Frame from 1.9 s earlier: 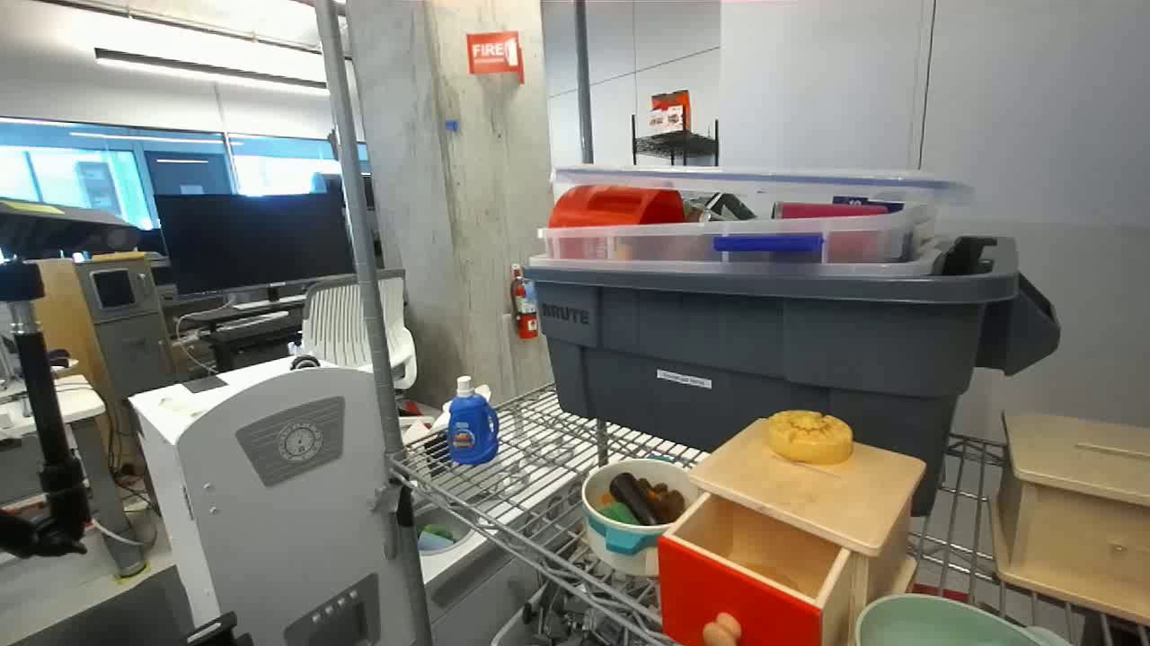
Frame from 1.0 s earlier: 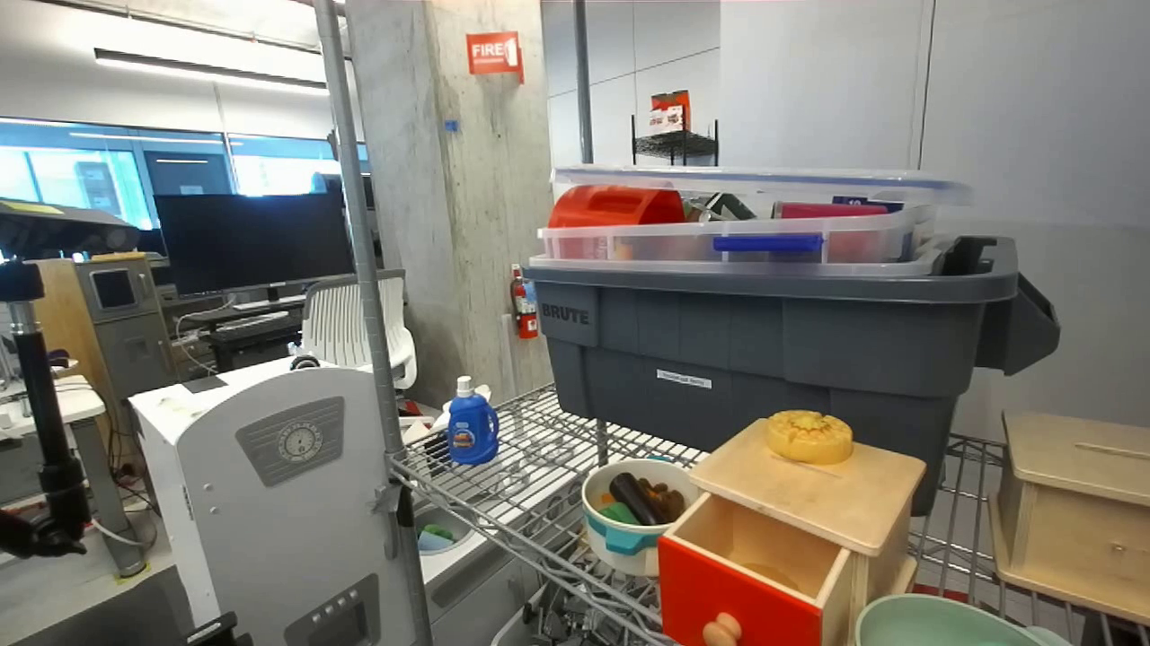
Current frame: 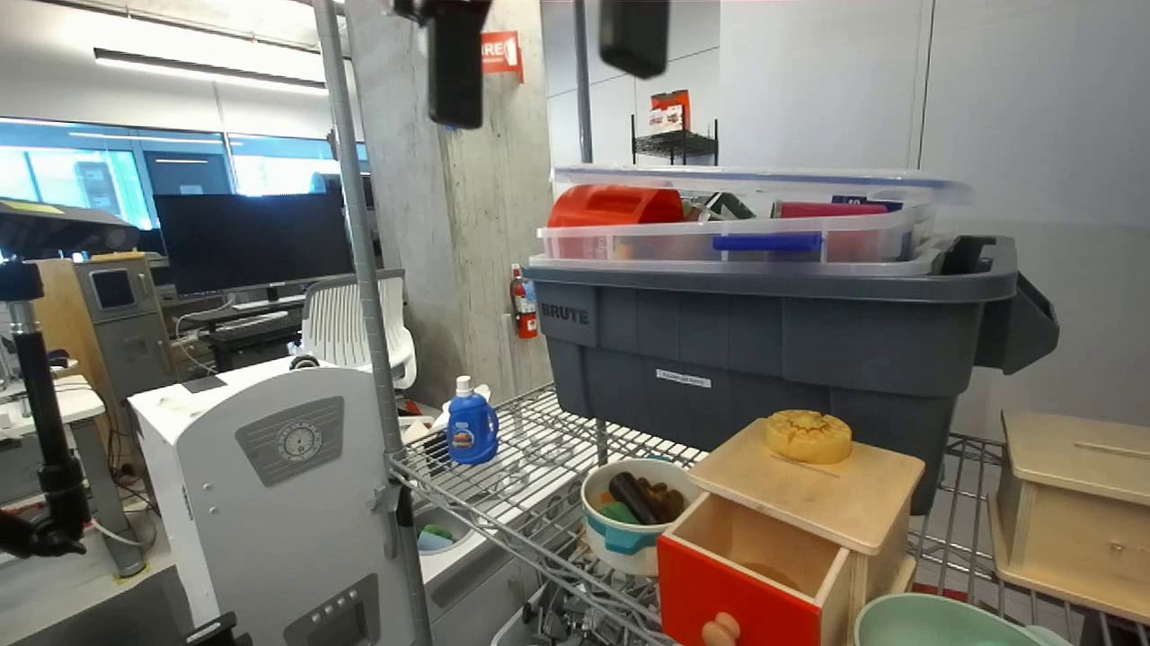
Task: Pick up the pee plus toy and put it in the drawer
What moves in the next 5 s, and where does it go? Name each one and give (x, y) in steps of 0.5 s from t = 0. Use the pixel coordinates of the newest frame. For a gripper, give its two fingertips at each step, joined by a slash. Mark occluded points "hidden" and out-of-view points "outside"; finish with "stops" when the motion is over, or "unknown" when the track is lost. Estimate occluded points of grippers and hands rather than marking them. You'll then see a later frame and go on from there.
gripper: (633, 65)/(463, 123) (818, 175)/(633, 198) (933, 265)/(751, 258) (951, 293)/(791, 279) (934, 284)/(795, 274) (937, 337)/(804, 319) (916, 366)/(792, 343) (902, 396)/(784, 371) (900, 411)/(783, 387) (885, 369)/(768, 353) (873, 394)/(742, 374)

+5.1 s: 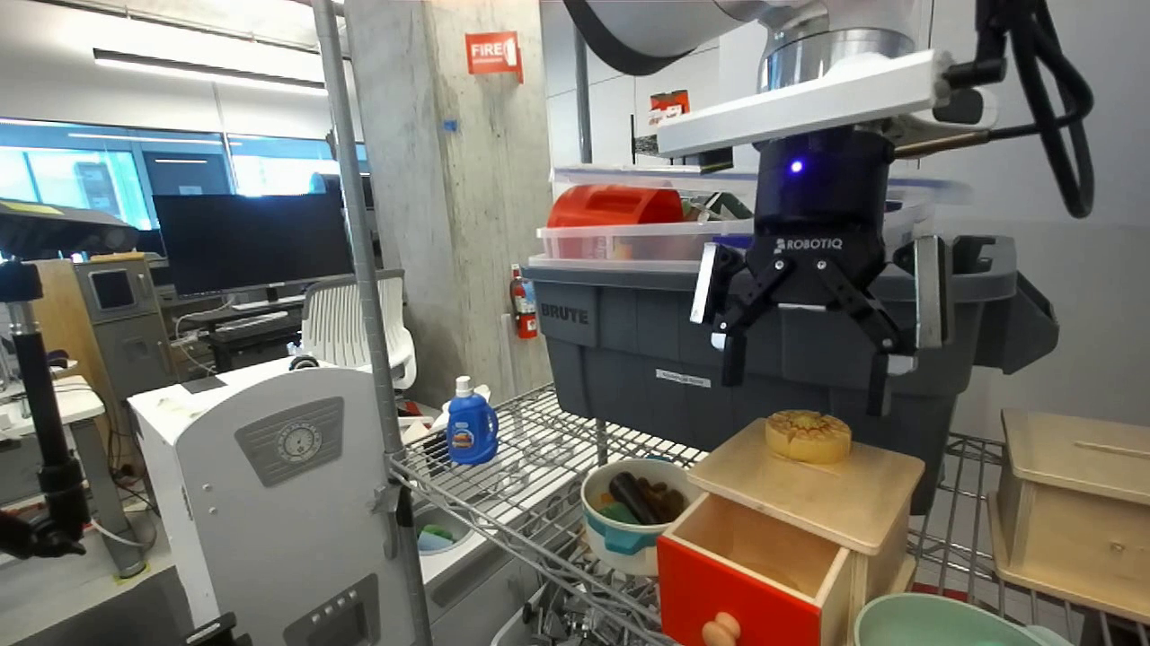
gripper: (875, 411)/(740, 387) (954, 533)/(757, 465) (930, 463)/(746, 417) (998, 429)/(805, 393) (1108, 486)/(881, 435) outside/(937, 498) outside/(936, 554) outside/(949, 611) outside/(950, 613) outside/(935, 603) outside/(925, 614)

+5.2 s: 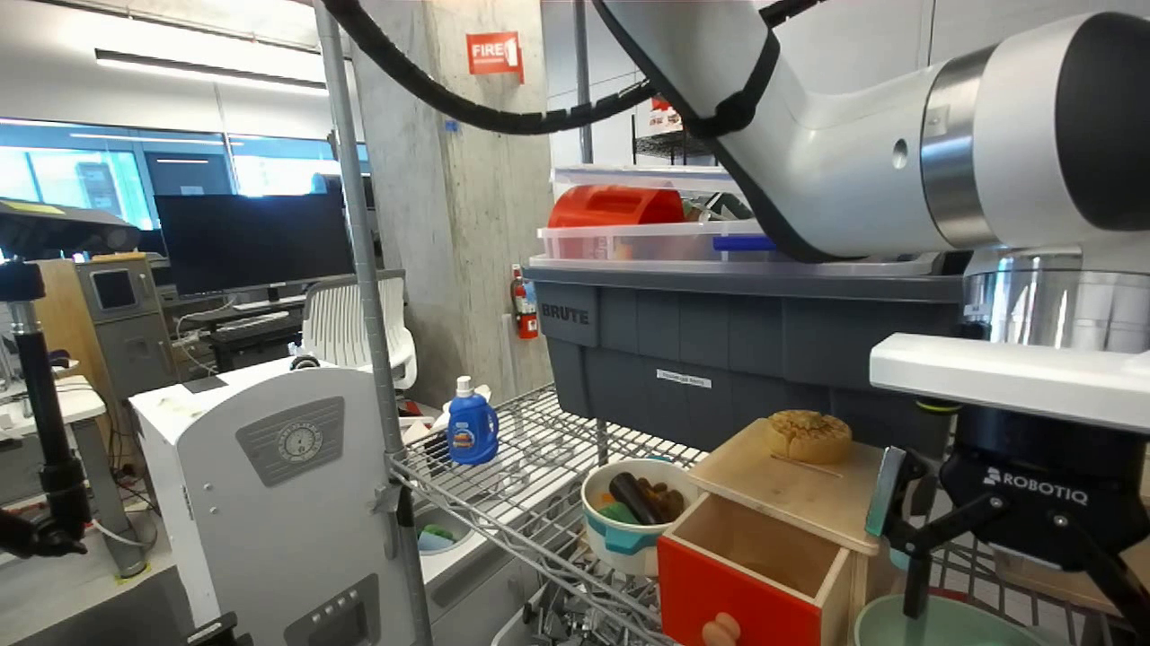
green pea plush toy: hidden hidden hidden hidden (938, 614) (906, 577) (879, 517) (846, 463) (792, 436) (783, 477) (765, 523)
gripper: outside/(924, 620) outside/(950, 643) outside outside (926, 568)/(924, 567) (894, 537)/(893, 537) (867, 487)/(865, 487) (836, 410)/(834, 410) (783, 402)/(782, 402) (775, 442)/(774, 442) (787, 464)/(750, 455)

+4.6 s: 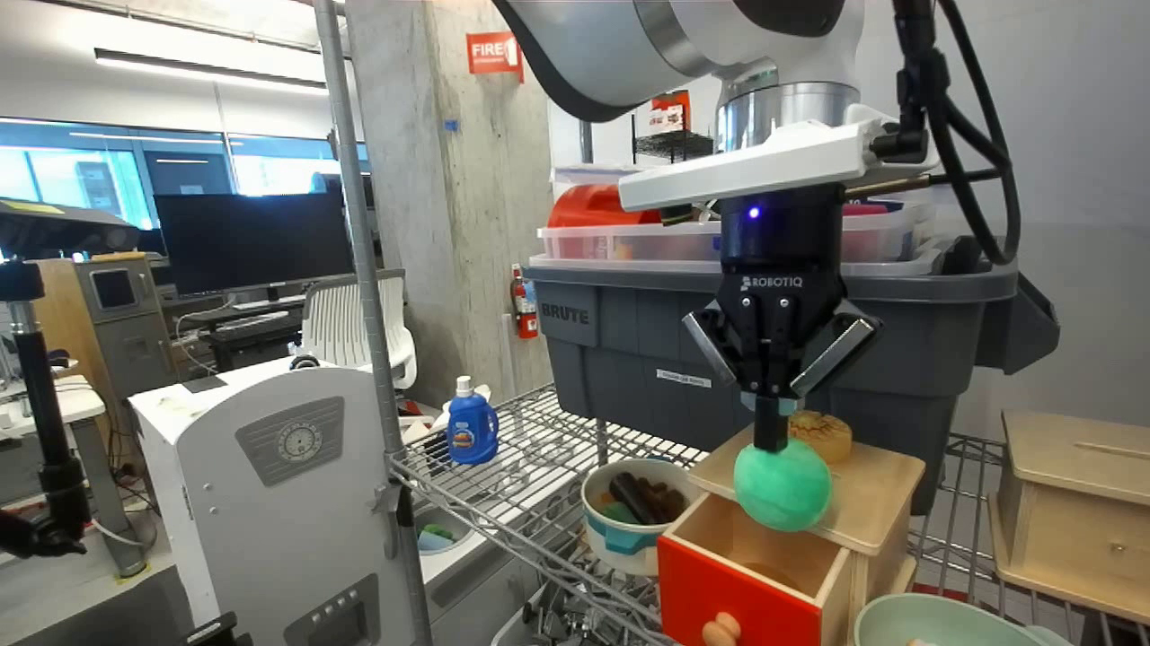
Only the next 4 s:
green pea plush toy: (782, 484) (762, 529) stops
gripper: (774, 448)/(773, 448) (794, 464)/(743, 451) (832, 452)/(716, 428) (831, 466)/(707, 438) (822, 497)/(696, 462) (794, 474)/(677, 444) (730, 446)/(620, 420) (605, 430)/(497, 404) (439, 410)/(342, 389)

